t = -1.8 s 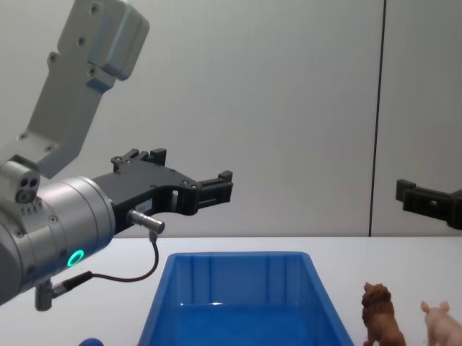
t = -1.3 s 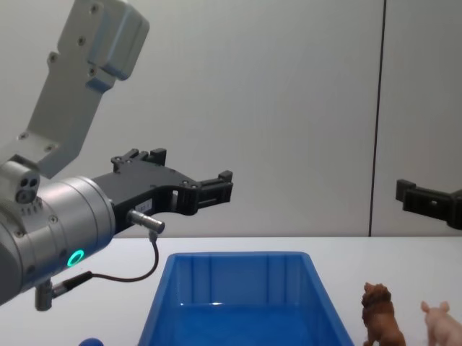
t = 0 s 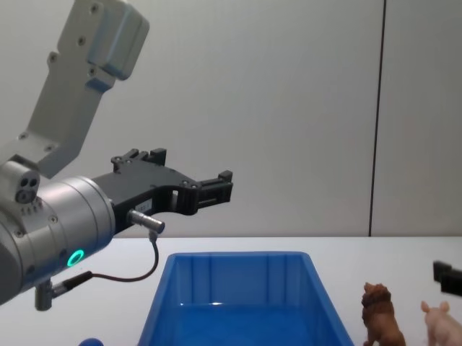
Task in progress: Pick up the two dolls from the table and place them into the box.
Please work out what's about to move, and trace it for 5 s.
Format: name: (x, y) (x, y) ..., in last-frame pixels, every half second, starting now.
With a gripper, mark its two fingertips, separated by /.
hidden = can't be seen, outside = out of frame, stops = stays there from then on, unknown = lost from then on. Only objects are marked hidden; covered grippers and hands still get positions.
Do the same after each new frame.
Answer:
pink toy pig: (446, 330) (446, 330) (446, 330) (446, 330) (439, 297) (409, 233) (338, 207) (285, 285) (258, 345) stops
robot's right gripper: (437, 269)/outside (429, 315)/outside outside outside (429, 315)/(452, 308) (397, 241)/(419, 234) (320, 210)/(341, 203) (257, 238)/(290, 224) (252, 246)/(303, 224) (297, 242)/(352, 221) (344, 268)/(403, 246)

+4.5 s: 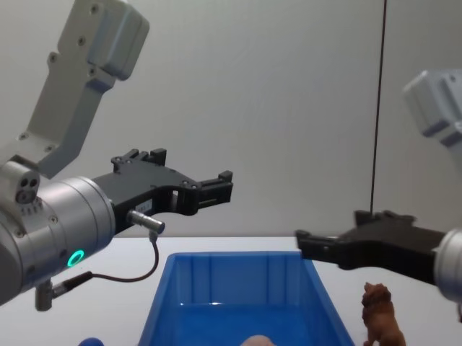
pink toy pig: (258, 345) (258, 345) (258, 345) (258, 345) (258, 345) (258, 345) (258, 345) (258, 345) (252, 345) (247, 345) (243, 345)
brown toy lion: (383, 322) (383, 322) (383, 322) (383, 322) (383, 322) (391, 306) (355, 262) (319, 218) (306, 259) (294, 301) (284, 326)
robot's right gripper: (297, 242)/(352, 221) (344, 268)/(403, 246) (354, 307)/(413, 284) (353, 340)/(409, 318) outside/(400, 336) (389, 328)/(409, 322) (371, 265)/(389, 258) (319, 237)/(336, 231) (279, 249)/(304, 240) (280, 247)/(329, 232) (329, 232)/(386, 217)

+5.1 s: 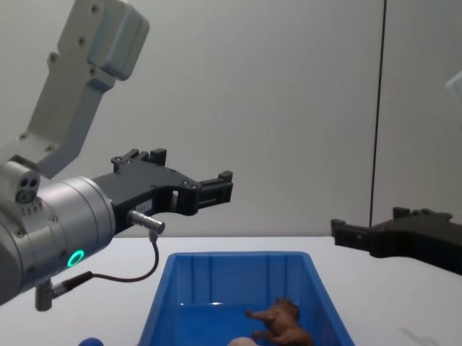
blue toy duck: (91, 345) (91, 345) (91, 345) hidden hidden hidden (91, 345) (96, 340) (102, 334) (145, 264) (182, 285)
robot's left gripper: (159, 165)/(221, 185) (139, 176)/(202, 195) (105, 209)/(167, 230) (83, 259)/(143, 284) (65, 305)/(123, 332) (62, 324)/outside (76, 337)/outside outside (101, 326)/(113, 333) (140, 248)/(147, 253) (199, 196)/(217, 209)
robot's right gripper: (334, 230)/(392, 216) (349, 226)/(407, 212) (354, 225)/(413, 211) stops

